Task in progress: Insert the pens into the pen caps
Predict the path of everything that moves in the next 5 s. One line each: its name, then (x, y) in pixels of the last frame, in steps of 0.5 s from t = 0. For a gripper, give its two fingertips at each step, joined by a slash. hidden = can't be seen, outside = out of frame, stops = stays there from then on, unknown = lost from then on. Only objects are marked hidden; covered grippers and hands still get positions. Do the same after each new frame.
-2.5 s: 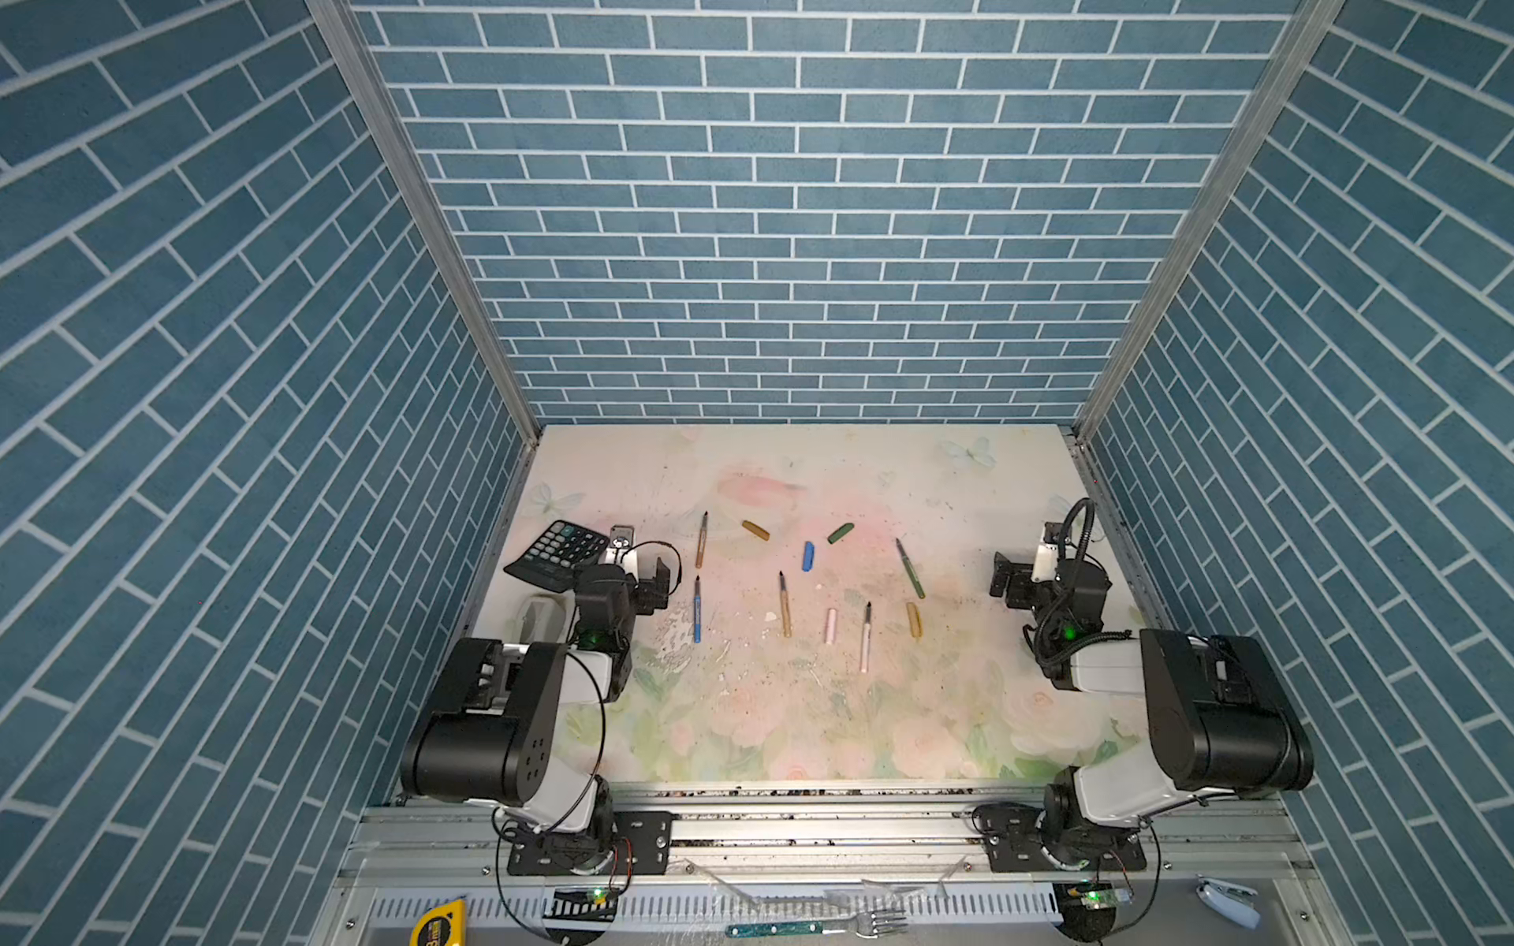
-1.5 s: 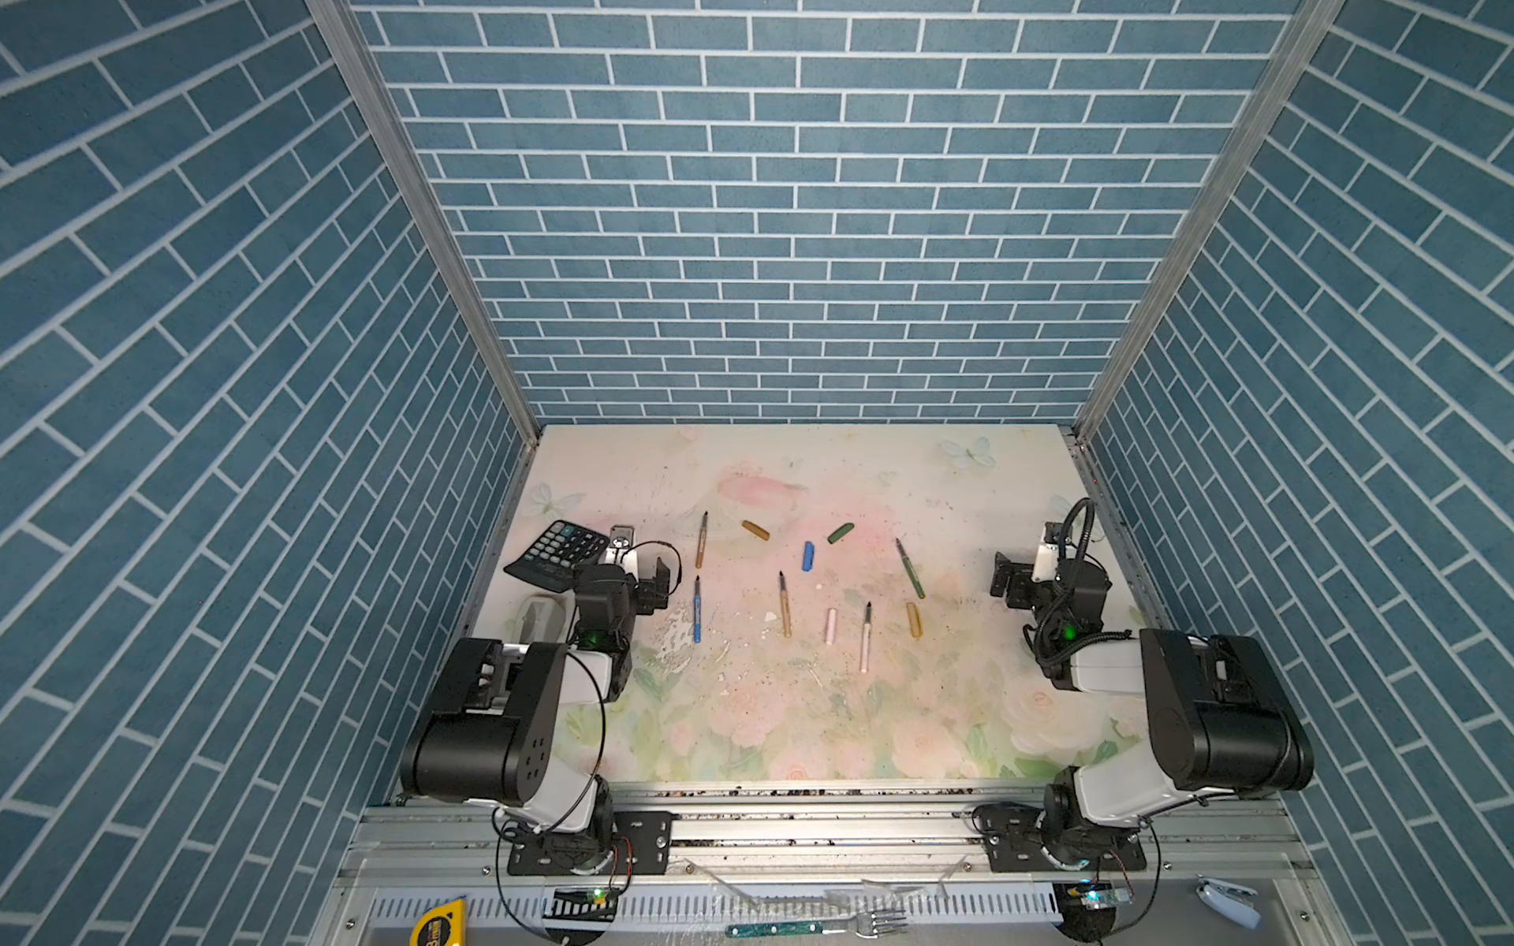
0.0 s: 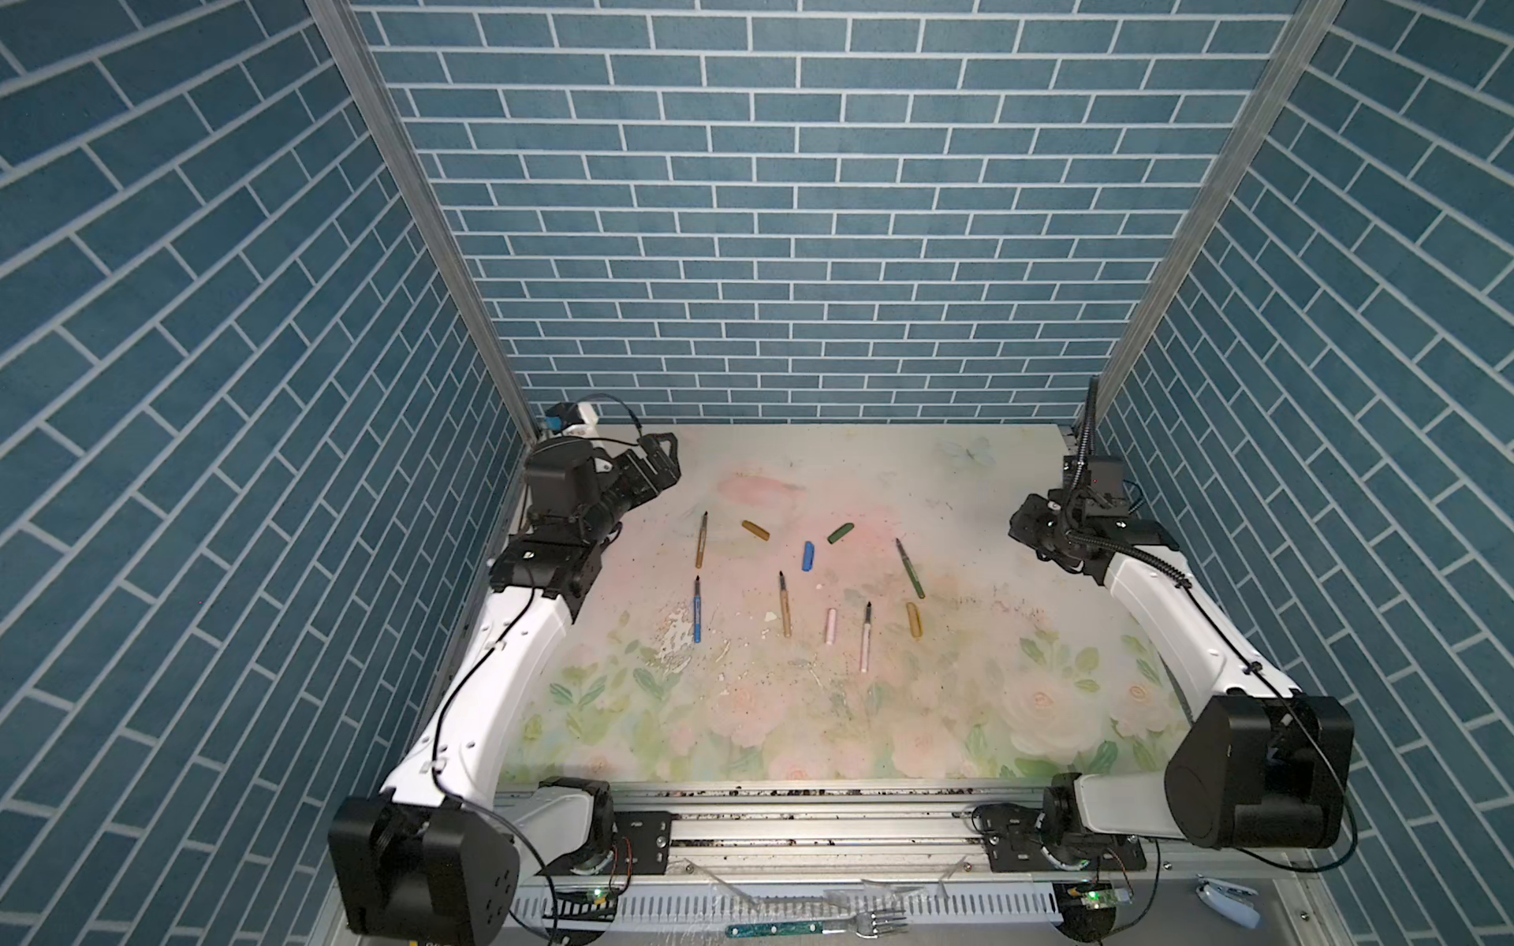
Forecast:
pink pen: (866, 636) (866, 636) (866, 636) (866, 636) (866, 636) (866, 636) (865, 624) (858, 561) (851, 520) (844, 512) (837, 504)
robot's left gripper: (627, 464)/(675, 439) (687, 488)/(734, 464) (707, 501)/(745, 486) (738, 520)/(771, 505) (744, 522)/(776, 507) (745, 521)/(776, 505) (746, 513)/(779, 497) (769, 498)/(794, 488) (804, 505)/(820, 502) (836, 528)/(849, 530) (838, 525)/(846, 527)
robot's right gripper: (1013, 519)/(1035, 532) (993, 569)/(1013, 577) (937, 577)/(952, 580) (878, 600)/(892, 603) (859, 622)/(873, 625) (861, 630)/(871, 633) (862, 631)/(868, 633) (860, 590)/(866, 590) (851, 499)/(857, 500) (841, 496)/(846, 496) (832, 496)/(838, 497)

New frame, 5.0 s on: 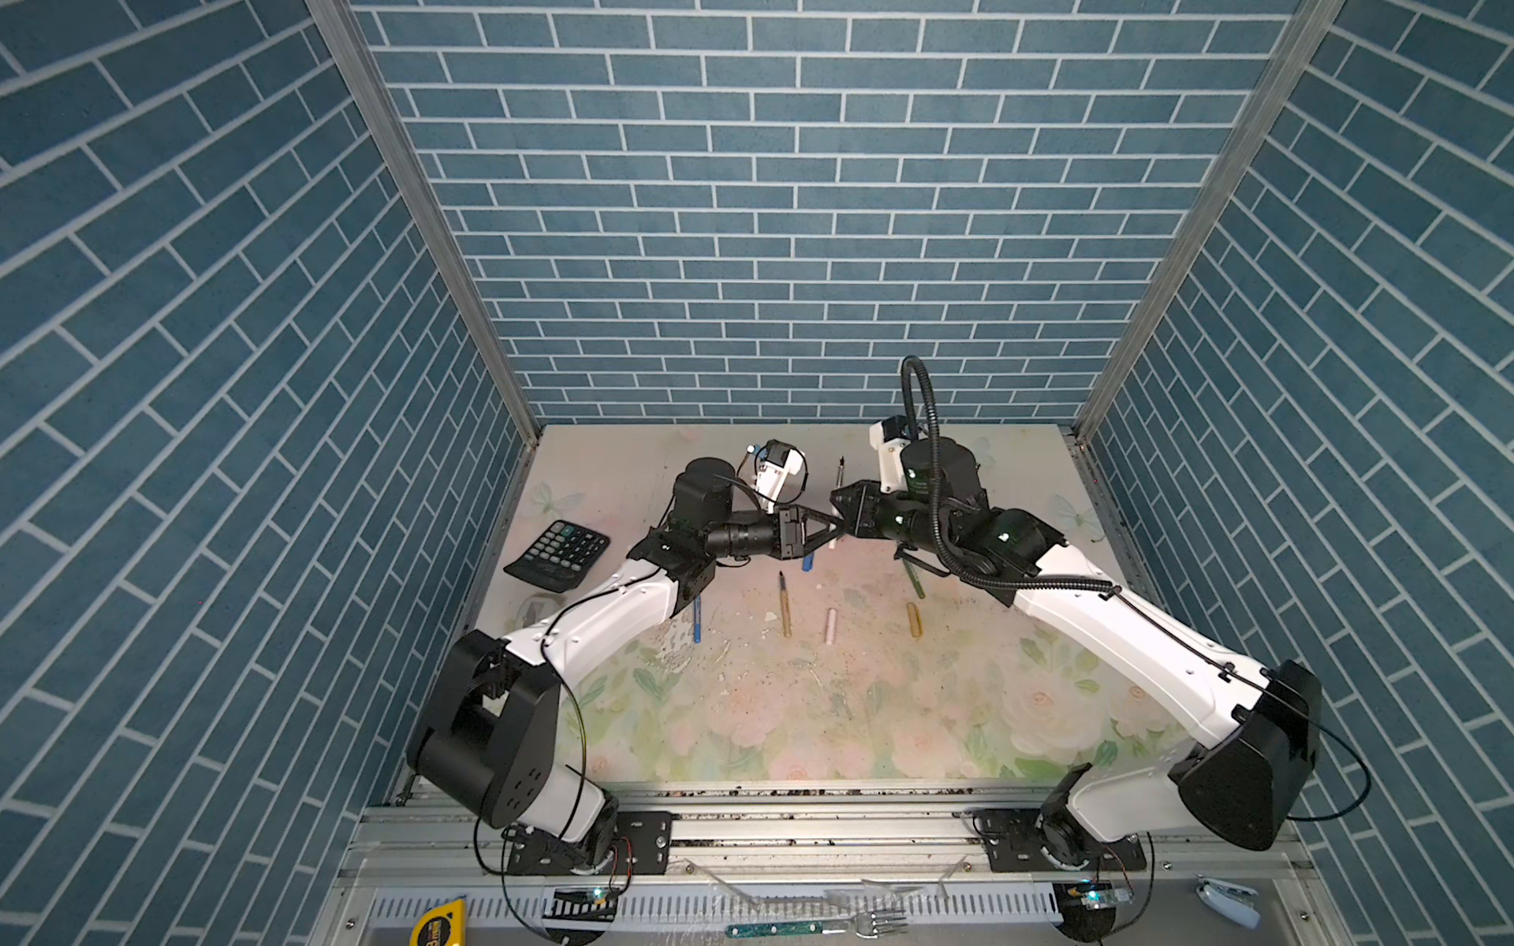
pink pen: (837, 504) (817, 494) (797, 485) (750, 478) (755, 478) (755, 478) (755, 478) (757, 480) (772, 487) (810, 513) (845, 544)
pink pen cap: (830, 624) (830, 624) (830, 624) (830, 624) (830, 624) (830, 624) (832, 619) (834, 611) (851, 571) (872, 514) (886, 478)
robot's left gripper: (838, 525)/(846, 527) (841, 523)/(843, 524) (804, 505)/(807, 507) (756, 494)/(761, 496) (760, 495)/(765, 497) (761, 495)/(765, 497) (761, 495)/(766, 497) (762, 495)/(766, 497) (776, 502)/(780, 505) (811, 528)/(814, 531) (844, 564)/(847, 567)
robot's right gripper: (832, 496)/(838, 497) (828, 498)/(837, 499) (869, 515)/(889, 518) (834, 626)/(872, 620) (824, 615)/(845, 614) (825, 620)/(844, 621) (826, 622)/(840, 623) (829, 616)/(836, 617) (847, 551)/(853, 551) (865, 489)/(872, 487) (886, 463)/(893, 461)

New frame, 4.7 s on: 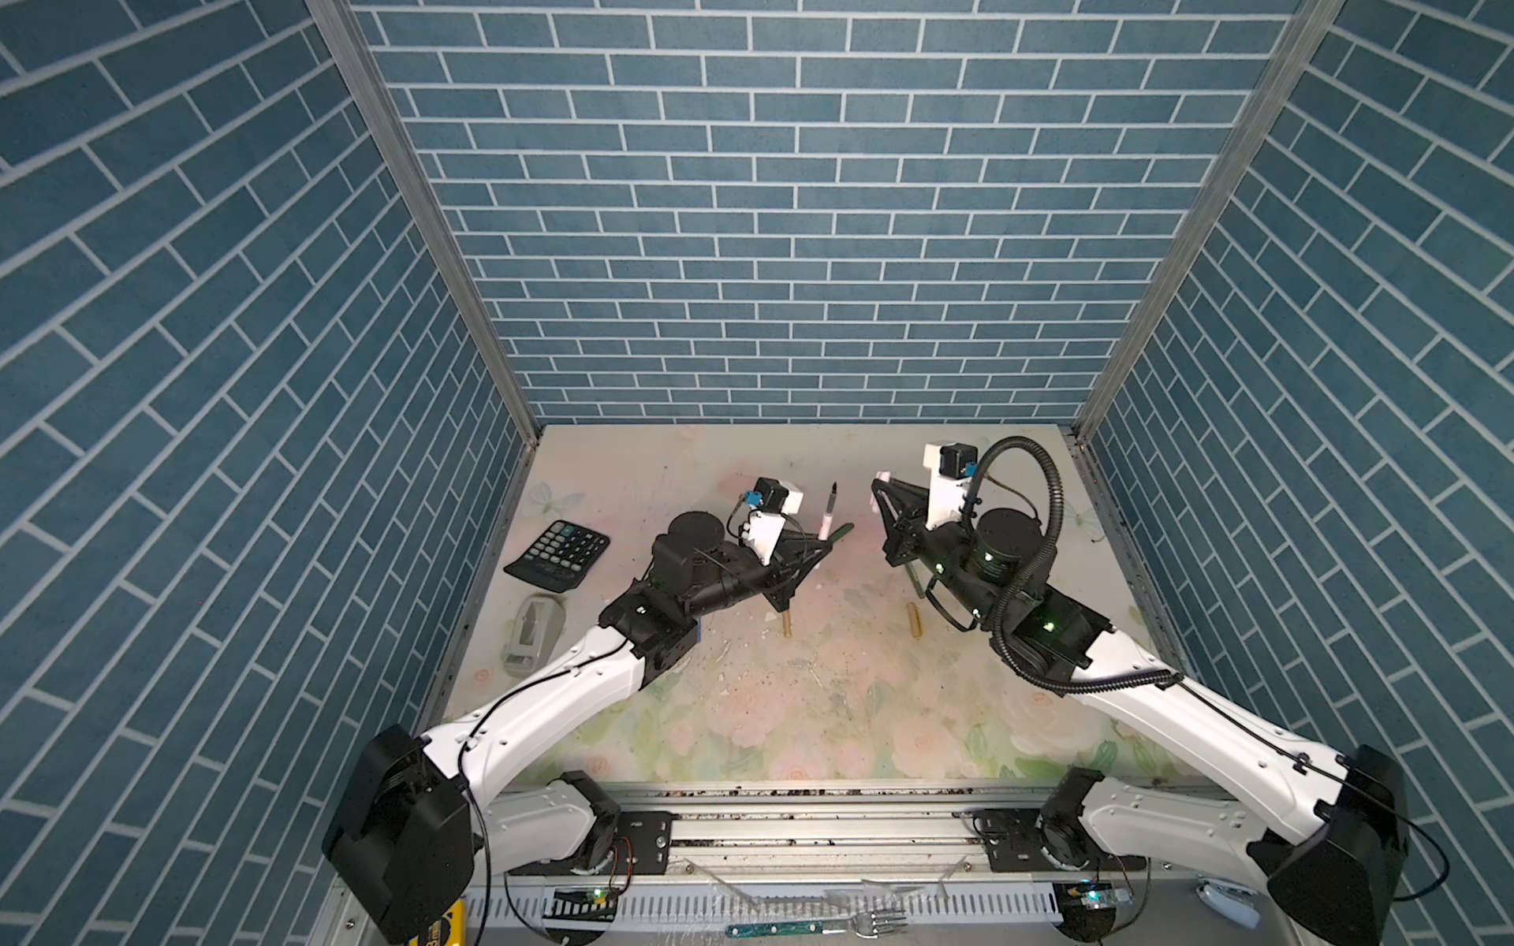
pink pen: (826, 523) (846, 546) (849, 549) (849, 549) (848, 548) (846, 545) (842, 545) (835, 535) (829, 524) stops
pink pen cap: (880, 492) (881, 477) (872, 478) (870, 486) (867, 495) (861, 500) (852, 508) (843, 501) (836, 492) stops
robot's left gripper: (828, 542)/(831, 546) (847, 567)/(850, 571) (847, 567)/(851, 571) (847, 567)/(850, 571) (846, 564)/(850, 568) (846, 563)/(850, 567) (846, 559)/(850, 563) (834, 548)/(838, 551) (830, 538)/(834, 542) stops
robot's right gripper: (877, 481)/(884, 480) (881, 455)/(888, 453) (871, 470)/(877, 468) (870, 477)/(875, 475) (866, 486)/(871, 485) (862, 485)/(867, 484) (853, 496)/(857, 495) (826, 535)/(845, 528) (859, 524)/(879, 514) (833, 466)/(861, 455) (831, 470)/(836, 468)

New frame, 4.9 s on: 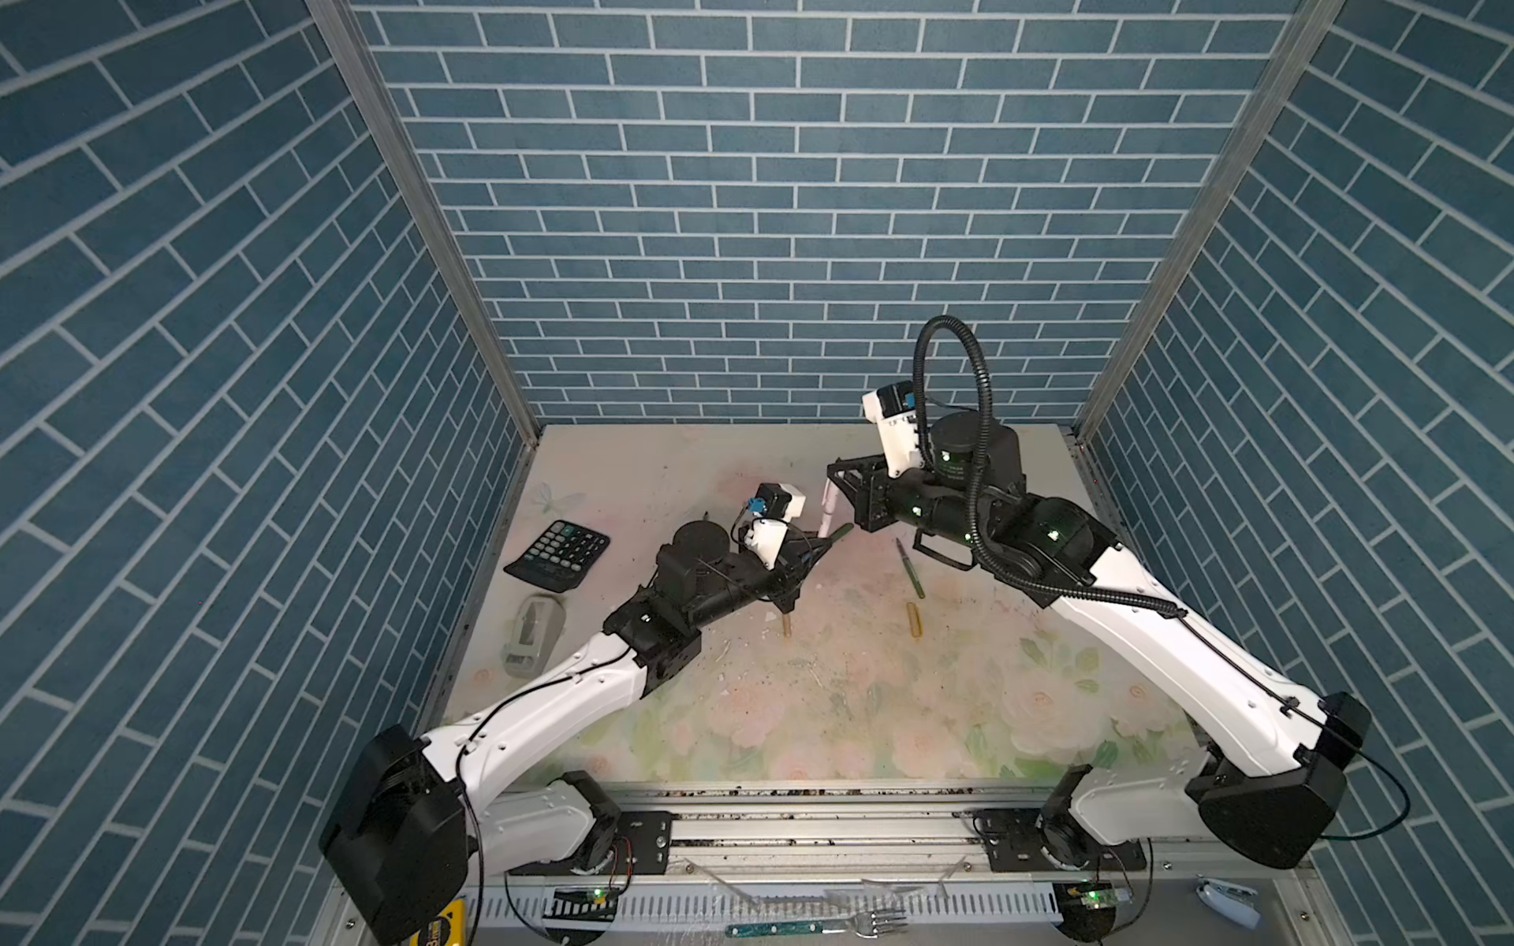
pink pen: (826, 523) (828, 521) (832, 515) (829, 512) (822, 508) (815, 502) (848, 502) (932, 509) (952, 541) (959, 551) (965, 543)
pink pen cap: (830, 492) (834, 488) (839, 482) (836, 479) (826, 475) (817, 470) (850, 471) (930, 477) hidden hidden hidden
robot's left gripper: (826, 538)/(830, 542) (825, 536)/(829, 540) (830, 521)/(835, 525) (833, 510)/(837, 514) (826, 528)/(830, 531) (819, 521)/(823, 524) (788, 505)/(834, 532) (750, 495)/(804, 513) stops
robot's right gripper: (832, 468)/(837, 467) (834, 472)/(838, 470) (840, 461)/(845, 460) (840, 483)/(866, 474) (832, 492)/(847, 485) (808, 501)/(813, 498) (819, 485)/(824, 483) (933, 488)/(939, 488) (946, 543)/(951, 543) (939, 546)/(962, 545) (935, 540)/(966, 544)

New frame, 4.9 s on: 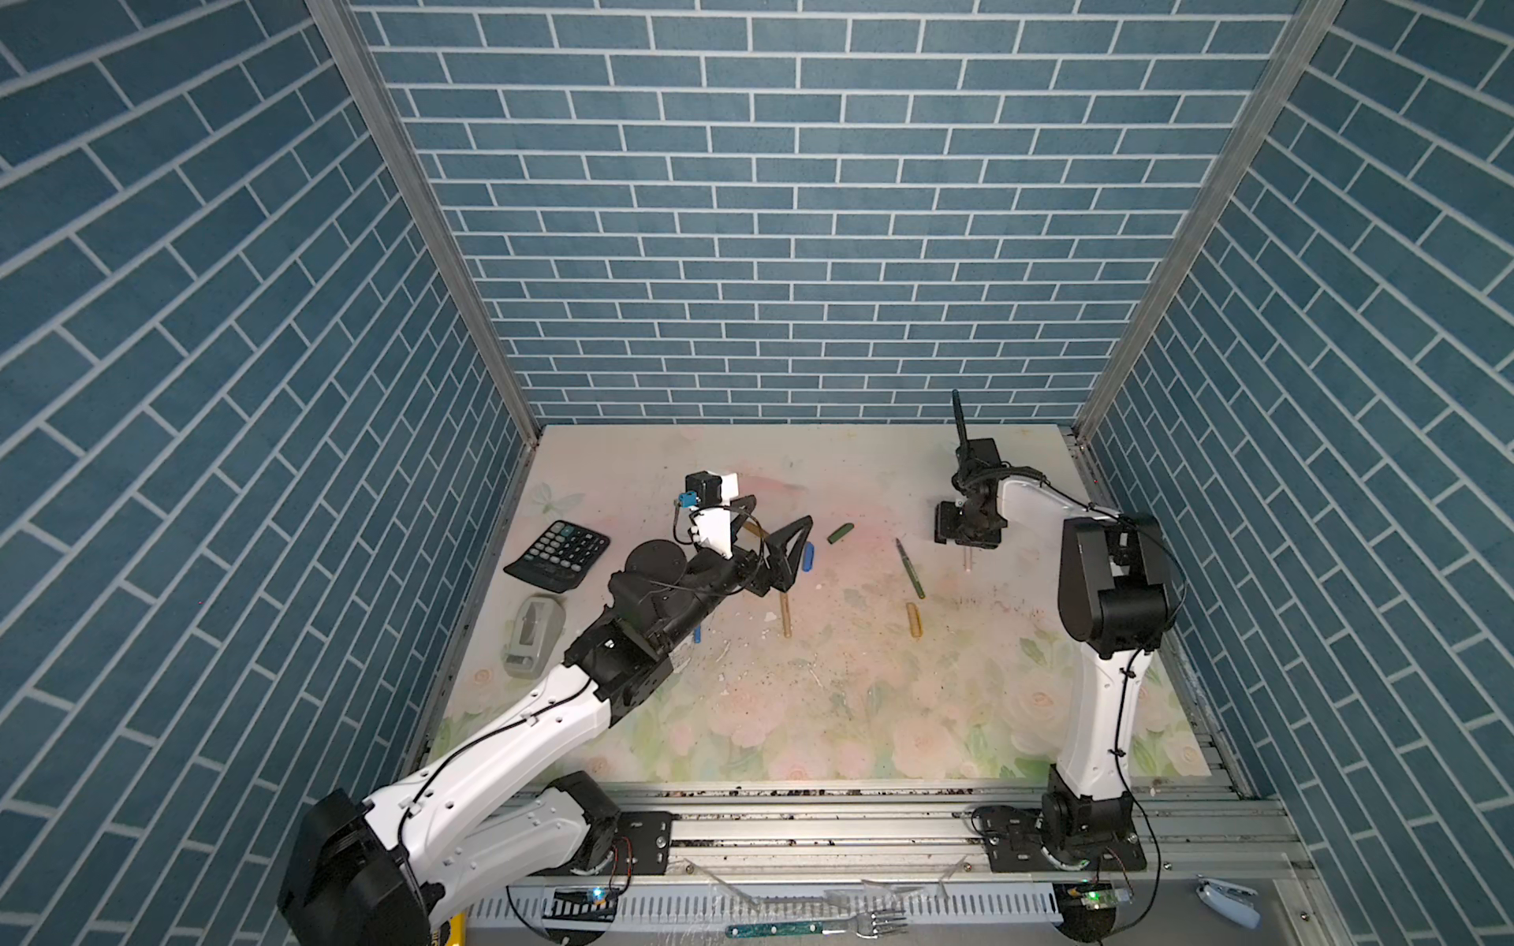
pink pen: (968, 544) (943, 534) (913, 523) (906, 525) (906, 530) (903, 529) (899, 527) hidden (674, 563) stops
pink pen cap: hidden hidden hidden hidden hidden (917, 497) (911, 497) hidden hidden hidden (684, 539)
robot's left gripper: (758, 500)/(809, 520) (824, 525)/(861, 537) (895, 542)/(924, 551) (898, 553)/(919, 559) (905, 549)/(918, 553) (907, 550)/(911, 551) (874, 544)/(878, 545) (698, 516)/(702, 516) (667, 569)/(671, 570) (657, 556)/(680, 558) (688, 487)/(713, 487)
robot's right gripper: (936, 538)/(967, 542) (917, 510)/(942, 521) (899, 509)/(918, 520) (893, 514)/(910, 523) (886, 523)/(903, 531) (886, 528)/(900, 536) (896, 508)/(918, 519) (903, 525)/(926, 537) (905, 530)/(927, 541) (906, 532)/(928, 543) (928, 571)/(941, 574)

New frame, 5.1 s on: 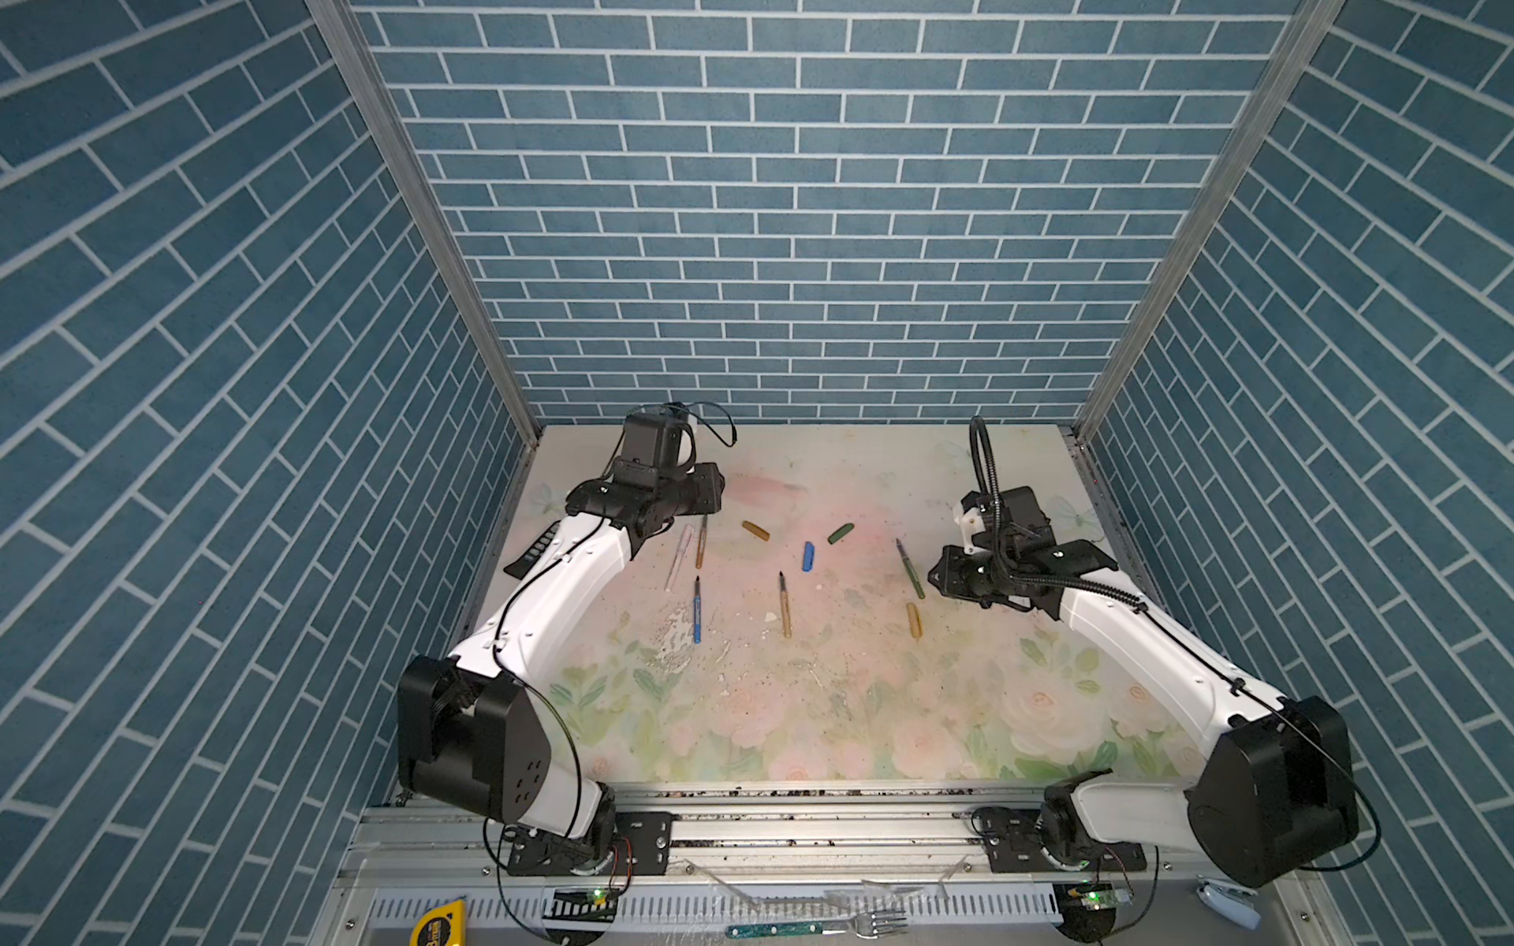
tan pen: (783, 603) (783, 603) (783, 603) (784, 603) (791, 598) (812, 577) (846, 527) (852, 523) (852, 520) (837, 513) (818, 501)
robot's left gripper: (698, 482)/(722, 481) (702, 508)/(723, 501) (682, 493)/(708, 483) (676, 490)/(701, 479) (676, 487)/(699, 476) (717, 476)/(736, 470) (828, 520)/(842, 525) (845, 536)/(858, 543) (854, 547)/(861, 551) (841, 543)/(844, 545) (835, 530)/(838, 532)
robot's right gripper: (929, 577)/(939, 579) (897, 584)/(909, 584) (793, 588)/(812, 585) (776, 596)/(793, 594) (782, 595)/(787, 595) (806, 565)/(811, 565) (846, 513)/(851, 513) (852, 510)/(857, 511) (850, 509)/(854, 509) (865, 518)/(882, 521) (922, 589)/(925, 590)

